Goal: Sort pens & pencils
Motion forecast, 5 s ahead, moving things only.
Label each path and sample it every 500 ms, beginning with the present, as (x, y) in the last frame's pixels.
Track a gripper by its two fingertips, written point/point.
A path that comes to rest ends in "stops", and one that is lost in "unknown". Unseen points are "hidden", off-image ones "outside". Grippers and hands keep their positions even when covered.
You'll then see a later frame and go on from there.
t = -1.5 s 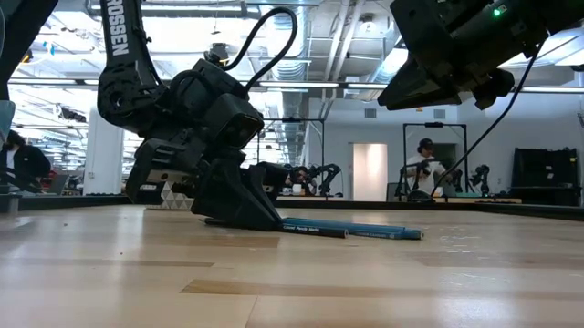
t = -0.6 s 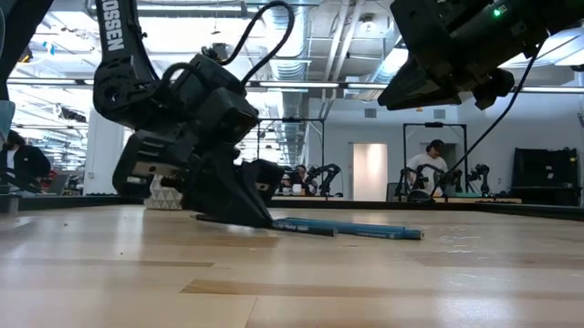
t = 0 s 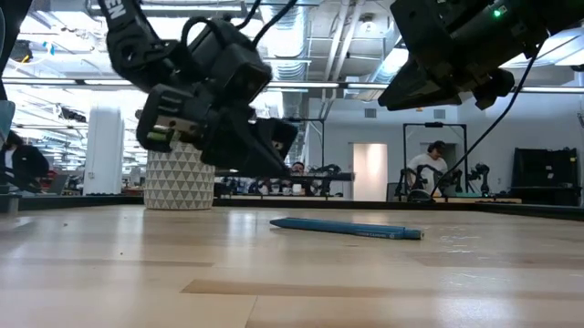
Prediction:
black pencil: (283, 175) (271, 134) (260, 93) hidden hidden hidden hidden hidden hidden hidden hidden
robot's left gripper: (282, 178)/(281, 178) (278, 181)/(276, 180) (258, 97)/(257, 96) outside outside outside outside outside outside outside outside

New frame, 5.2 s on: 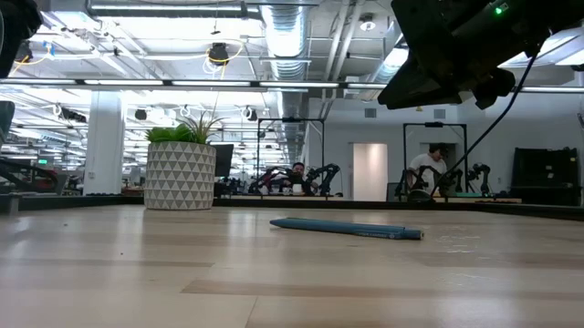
robot's left gripper: outside outside outside (179, 11)/(175, 6) (216, 68)/(214, 66) (246, 113)/(241, 111) (266, 131)/(260, 127) (297, 161)/(289, 160) (299, 154)/(290, 153) (303, 164)/(295, 164) (304, 163)/(296, 163)

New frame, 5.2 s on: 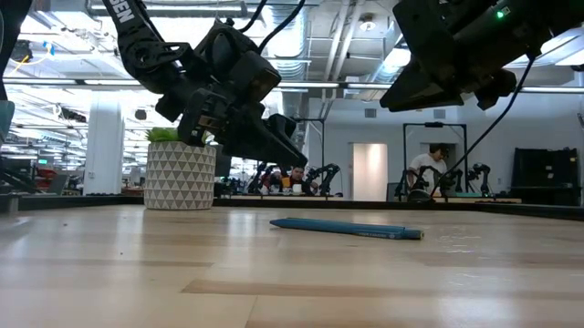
robot's left gripper: (304, 163)/(296, 163) (309, 153)/(301, 152) (303, 163)/(294, 163) (308, 205)/(300, 205) (305, 206)/(298, 205) (305, 206)/(298, 206) (305, 206)/(298, 206) (309, 201)/(303, 202) stops

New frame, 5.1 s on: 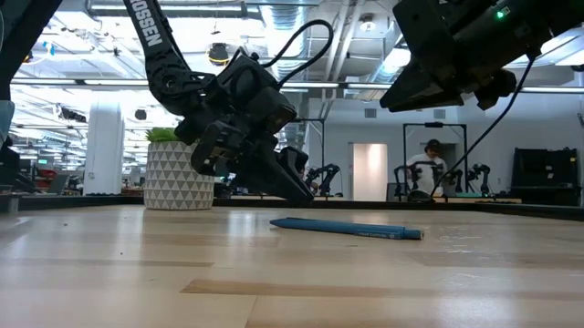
blue pen: (346, 229) (343, 229) (344, 229) (333, 229) (330, 229) (328, 229) (330, 228) (333, 226) (336, 223) (339, 224) (341, 224)
green pencil: (350, 227) (351, 227) (353, 228) (338, 229) (334, 229) (331, 229) (332, 228) (335, 225) (338, 222) (341, 223) (344, 223)
robot's left gripper: (309, 199)/(303, 199) (330, 225)/(324, 224) (335, 208)/(328, 206) (327, 223)/(321, 223) (332, 219)/(326, 218) (315, 202)/(308, 199) (290, 219)/(282, 216) (294, 225)/(288, 225) (300, 221)/(295, 222) (306, 218)/(301, 219) (305, 218)/(300, 219)

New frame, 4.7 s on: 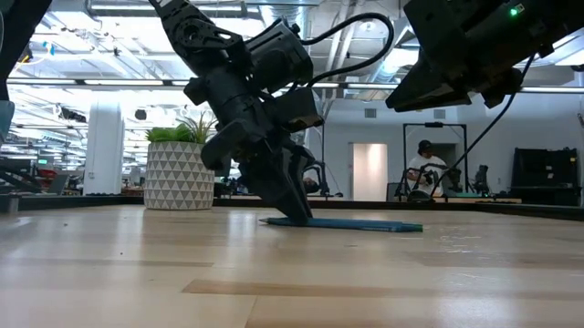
robot's left gripper: (306, 218)/(301, 219) (310, 216)/(304, 217) (314, 214)/(310, 216) (337, 189)/(334, 190) (328, 197)/(324, 199) (318, 205)/(314, 208) (311, 213)/(307, 215) (304, 216)/(301, 218) (317, 209)/(313, 210) (332, 235)/(330, 236) (342, 230)/(342, 231)

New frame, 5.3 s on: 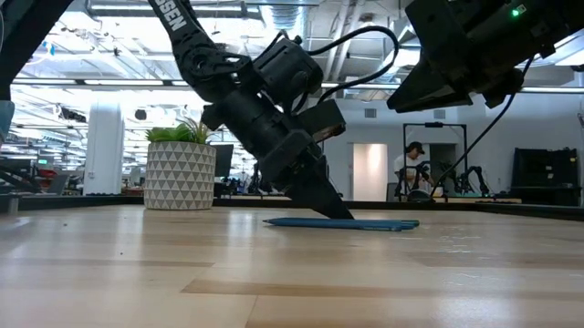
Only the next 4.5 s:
robot's left gripper: (338, 234)/(338, 236) (333, 238)/(333, 240) (322, 241)/(321, 242) (320, 237)/(317, 238) stops

